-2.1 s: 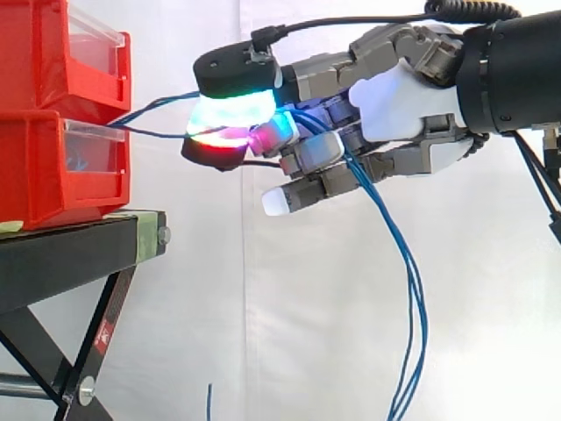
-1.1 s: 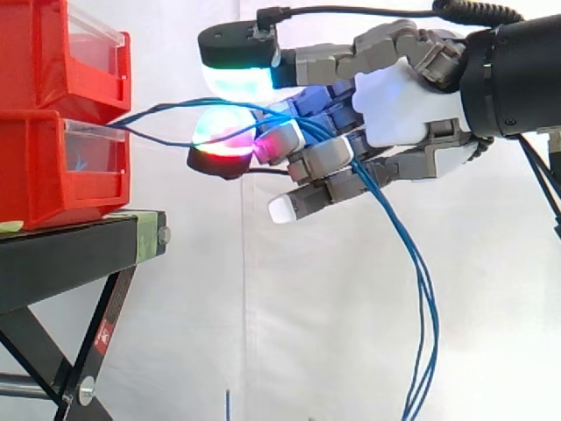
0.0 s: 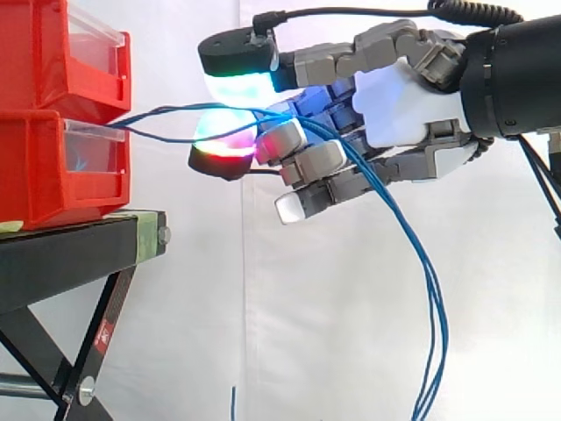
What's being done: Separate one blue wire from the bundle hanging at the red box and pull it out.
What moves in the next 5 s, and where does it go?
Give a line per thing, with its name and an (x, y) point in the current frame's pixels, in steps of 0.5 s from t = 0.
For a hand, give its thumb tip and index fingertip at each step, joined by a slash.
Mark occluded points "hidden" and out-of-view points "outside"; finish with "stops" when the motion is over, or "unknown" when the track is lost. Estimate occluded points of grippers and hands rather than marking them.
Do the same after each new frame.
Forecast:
single blue wire: (375, 182) (381, 187) (383, 189) (376, 189) (362, 191) (351, 193) (354, 193) stops
blue wire bundle: (383, 190) (389, 198) (392, 200) (386, 201) (371, 202) (359, 203) stops
five-fingered robot hand: (224, 96)/(223, 122) (223, 105)/(220, 124) (223, 109)/(219, 125) (226, 119)/(218, 125) (233, 139)/(215, 126) (237, 151)/(214, 127) (231, 130)/(216, 124) (225, 109)/(219, 121) (221, 98)/(220, 119) (221, 103)/(218, 120) (222, 108)/(218, 121)

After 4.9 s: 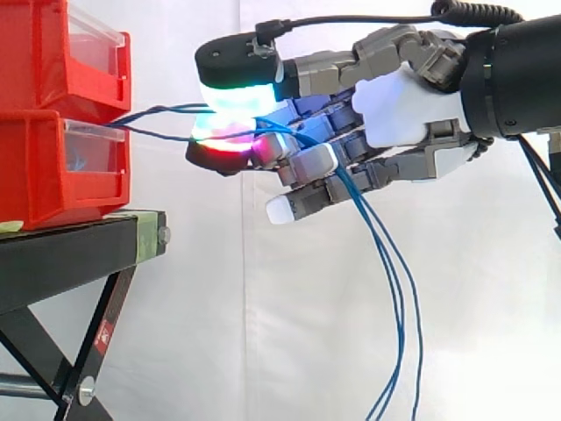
five-fingered robot hand: (222, 106)/(217, 120) (223, 115)/(218, 124) (224, 118)/(219, 125) (226, 125)/(221, 130) (226, 122)/(221, 129) (225, 118)/(222, 128) (225, 115)/(222, 127) (224, 118)/(222, 129) (227, 124)/(222, 130) (230, 133)/(223, 132) (229, 129)/(223, 131)

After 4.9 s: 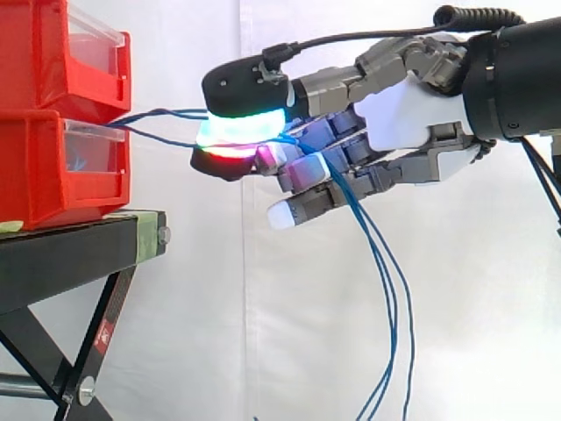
single blue wire: (352, 200) (358, 196) (378, 195) (399, 194) (419, 193) (412, 189) (386, 182) (280, 210) (282, 206) (285, 202) (288, 198)
blue wire bundle: (357, 209) (364, 205) (384, 203) (404, 202) (424, 200) (419, 196) (390, 198) (288, 221) (293, 219) (297, 217) (302, 215)
five-fingered robot hand: (231, 134)/(223, 132) (224, 107)/(226, 126) (224, 109)/(227, 127) (224, 111)/(227, 129) (224, 113)/(228, 130) (224, 118)/(228, 131) (226, 125)/(227, 132) (233, 152)/(225, 136) (232, 150)/(225, 136) (231, 148)/(224, 135) (230, 145)/(223, 135)

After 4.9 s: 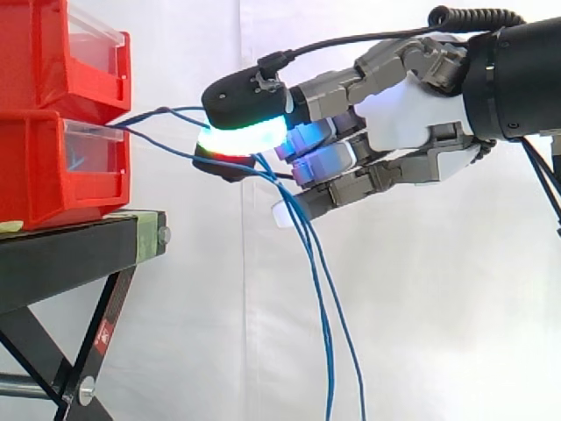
single blue wire: (288, 198) (291, 198) (291, 195) (291, 193) (289, 194) (274, 202) (250, 203) (237, 201) (264, 189) (269, 189) (273, 189)
blue wire bundle: (301, 215) (306, 215) (305, 213) (305, 212) (304, 212) (293, 216) (273, 225) (249, 237) (224, 253) stops
five-fingered robot hand: (231, 146)/(224, 135) (229, 141)/(223, 134) (228, 136)/(222, 133) (227, 133)/(221, 133) (228, 134)/(221, 133) (227, 131)/(221, 132) (227, 131)/(220, 132) (227, 130)/(217, 130) (225, 121)/(213, 121) (225, 121)/(214, 122) (225, 116)/(217, 122)

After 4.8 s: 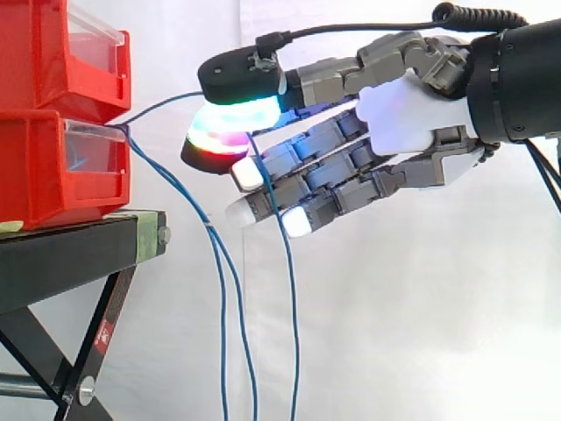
single blue wire: (270, 190) (277, 187) (284, 184) (289, 184) (311, 205) (342, 208) (366, 210) (378, 220) (388, 227) (383, 219) (379, 209)
blue wire bundle: (224, 253) (224, 254) (225, 254) (227, 254) (219, 260) (218, 261) (213, 263) (201, 269) (190, 275) (187, 276) (185, 277)
five-fingered robot hand: (225, 122)/(216, 123) (225, 108)/(218, 120) (225, 95)/(221, 117) (225, 100)/(222, 119) (246, 139)/(245, 156) (285, 163)/(285, 179) (336, 189)/(335, 204) (401, 225)/(396, 239) (445, 250)/(435, 264) (437, 242)/(426, 257) (429, 229)/(418, 244)

